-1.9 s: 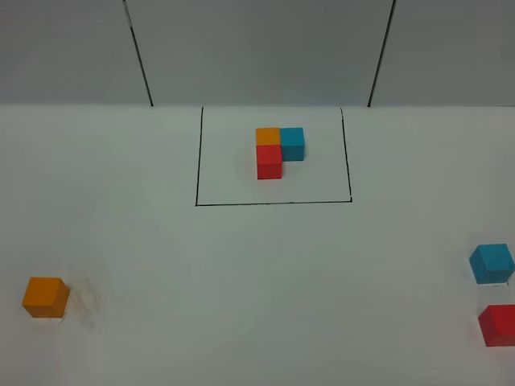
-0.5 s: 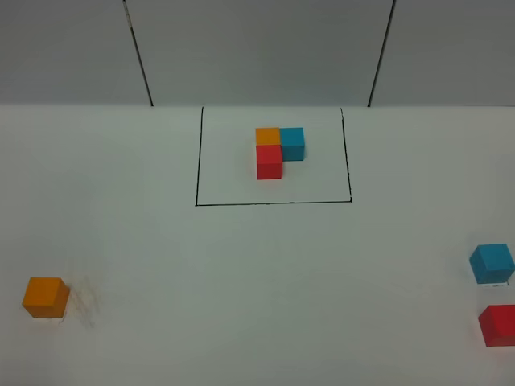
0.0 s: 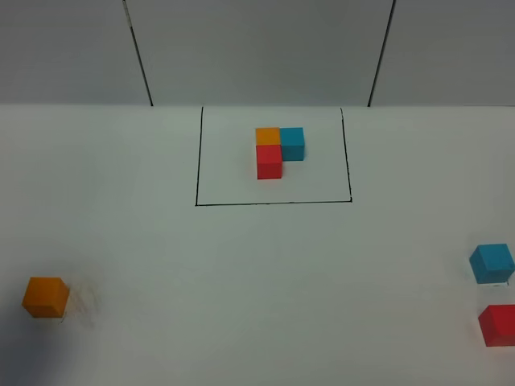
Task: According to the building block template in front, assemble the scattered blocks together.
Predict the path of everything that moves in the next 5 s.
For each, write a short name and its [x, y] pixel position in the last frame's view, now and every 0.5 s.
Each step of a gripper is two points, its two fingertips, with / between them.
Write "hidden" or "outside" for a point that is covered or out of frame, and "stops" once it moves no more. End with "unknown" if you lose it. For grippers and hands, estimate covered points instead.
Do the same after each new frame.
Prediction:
orange cube: [46, 298] [46, 298] [46, 298] [46, 298] [46, 298] [106, 261] [203, 211] [232, 213] [247, 226] [261, 238] [261, 238]
left gripper: outside [0, 278]/[29, 268] [3, 293]/[55, 283] [11, 303]/[70, 293] [22, 303]/[64, 297] [94, 268]/[116, 263] [198, 238]/[210, 210] [227, 243]/[239, 212] [241, 254]/[254, 225] [254, 265]/[268, 237] outside

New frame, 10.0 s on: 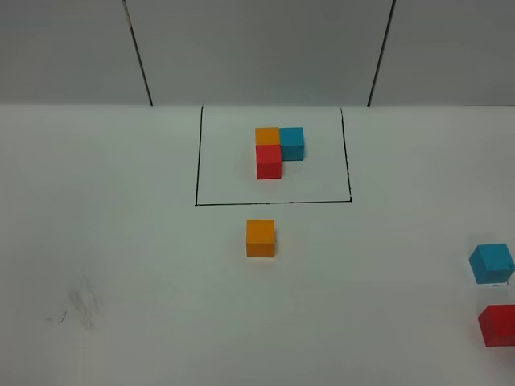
blue cube: [492, 264] [492, 264] [492, 264] [492, 264] [490, 264] [439, 250] [378, 233] [330, 221] [313, 223] [296, 226] [290, 233]
right gripper: outside [499, 239]/[513, 230] [484, 250]/[513, 245] [469, 262]/[513, 260] [475, 271]/[511, 262] [429, 261]/[453, 245] [373, 247]/[386, 225] [328, 238]/[332, 211] [311, 241]/[316, 213] [295, 243]/[299, 216] [289, 249]/[293, 222]

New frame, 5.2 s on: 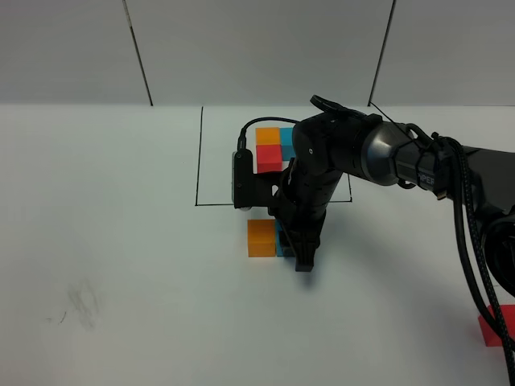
red cube: [501, 326] [501, 326] [501, 326] [501, 326] [501, 326] [501, 326] [501, 326] [500, 326] [494, 317] [447, 304] [359, 309]
right gripper: [290, 253]/[293, 225] [291, 256]/[294, 226] [292, 253]/[295, 222] [324, 240]/[334, 214] [425, 252]/[471, 228] [442, 284]/[488, 265] [458, 317]/[505, 303] [474, 337]/[513, 325] [477, 328]/[513, 317] [434, 316]/[471, 309] [340, 321]/[386, 317]

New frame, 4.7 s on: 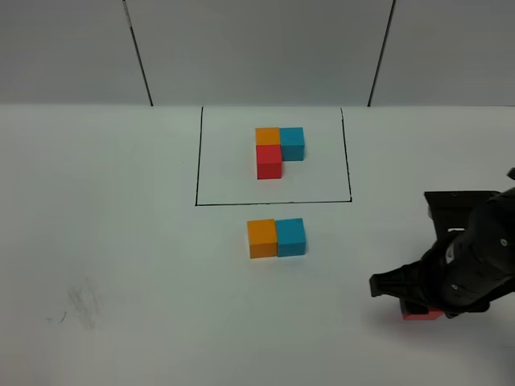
red cube: [421, 300] [324, 314] [279, 301] [264, 291] [266, 279] [264, 268] [266, 266] stops
right gripper: [409, 312]/[447, 307] [302, 326]/[351, 322] [255, 312]/[305, 308] [241, 302]/[288, 297] [243, 290]/[289, 284] [242, 281]/[287, 275] [244, 278]/[289, 273] [245, 276]/[289, 270] [241, 274]/[285, 267] stops

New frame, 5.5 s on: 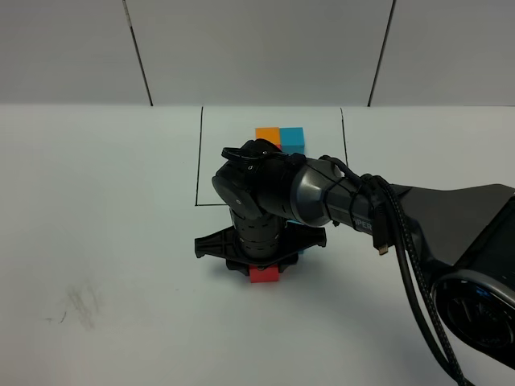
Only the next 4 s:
right gripper: [244, 273]/[285, 268] [242, 272]/[300, 264] [266, 225]/[334, 205] outside outside outside outside outside outside

